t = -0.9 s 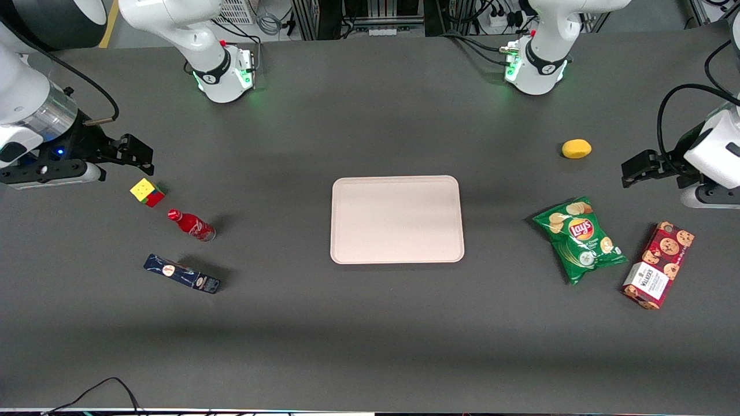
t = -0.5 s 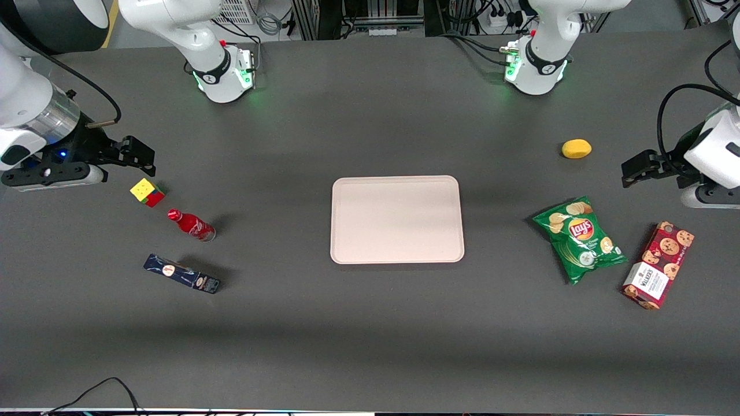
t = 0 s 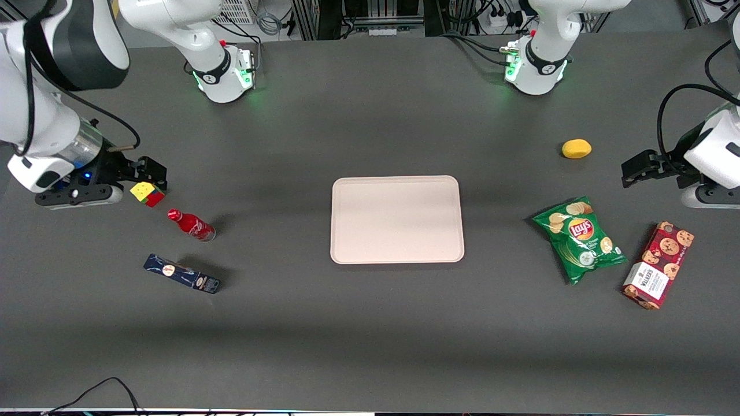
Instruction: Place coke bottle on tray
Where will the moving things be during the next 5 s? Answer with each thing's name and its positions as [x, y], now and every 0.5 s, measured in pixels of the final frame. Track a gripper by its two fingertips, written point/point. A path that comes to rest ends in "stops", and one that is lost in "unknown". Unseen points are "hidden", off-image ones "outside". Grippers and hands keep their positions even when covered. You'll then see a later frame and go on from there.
red coke bottle: [192, 225] [192, 225] [192, 225] [192, 225] [192, 225] [192, 225] [191, 226] [189, 226] [184, 220] [231, 211] [303, 206]
gripper: [124, 191]/[164, 187] [140, 206]/[175, 200] [154, 210]/[187, 205] [156, 214]/[189, 208] [159, 215]/[189, 210] [162, 217]/[187, 212] [169, 219]/[181, 217] [168, 219]/[179, 217] [157, 213]/[169, 210] [209, 200]/[222, 198] [282, 194]/[295, 193]

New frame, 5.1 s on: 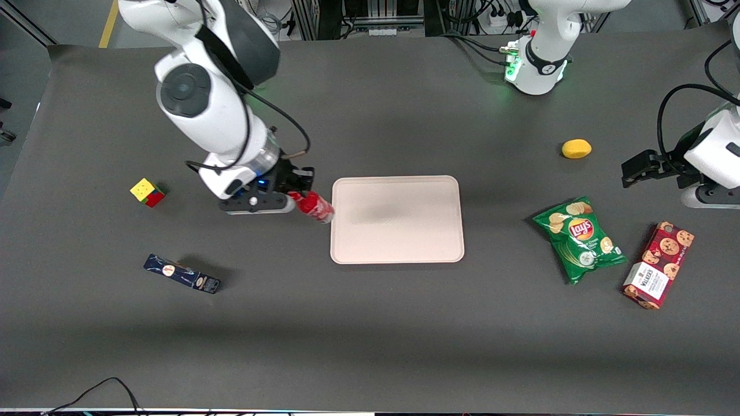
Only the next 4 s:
red coke bottle: [313, 206] [338, 212] [345, 218] [349, 221] stops
gripper: [292, 195]/[305, 194] [321, 202]/[333, 202] [332, 209]/[344, 210] [337, 212]/[348, 213] [336, 214]/[348, 215] [328, 213]/[357, 216] [301, 217]/[338, 221] [231, 216]/[271, 217] [167, 199]/[203, 200]

